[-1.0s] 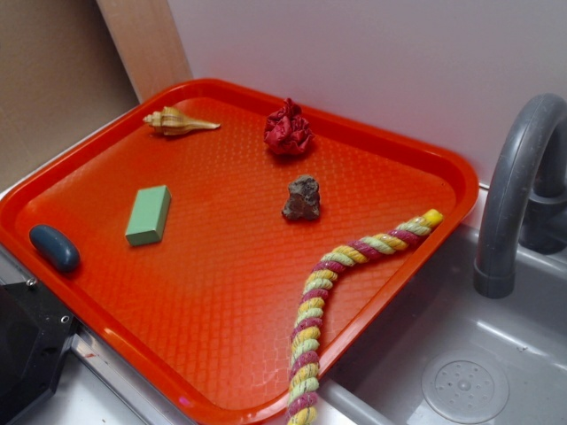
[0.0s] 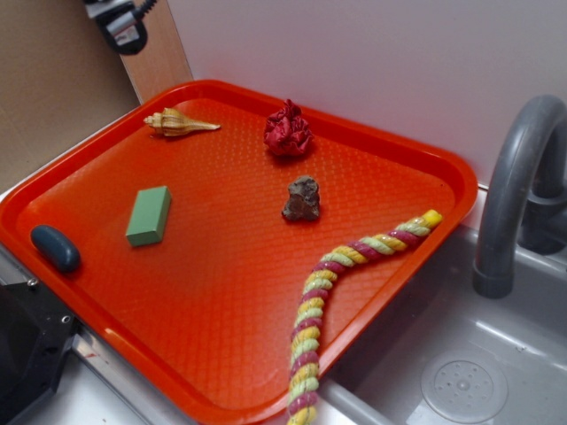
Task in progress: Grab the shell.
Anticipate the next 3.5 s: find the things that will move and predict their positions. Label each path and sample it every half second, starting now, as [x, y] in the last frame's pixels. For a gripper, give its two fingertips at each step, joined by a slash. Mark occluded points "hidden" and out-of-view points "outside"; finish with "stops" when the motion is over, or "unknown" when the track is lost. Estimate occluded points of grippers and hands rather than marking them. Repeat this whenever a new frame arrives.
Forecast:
tan spiral seashell: [177, 123] [177, 123] [177, 123] [177, 123] [177, 123] [154, 95] [132, 66] [113, 43]
black robot gripper: [130, 48]/[142, 2] [147, 79]/[161, 35] [157, 107]/[174, 64] [159, 128]/[177, 87] [160, 150]/[181, 110] [148, 123]/[160, 86] [135, 96]/[140, 62] [125, 74]/[124, 42]

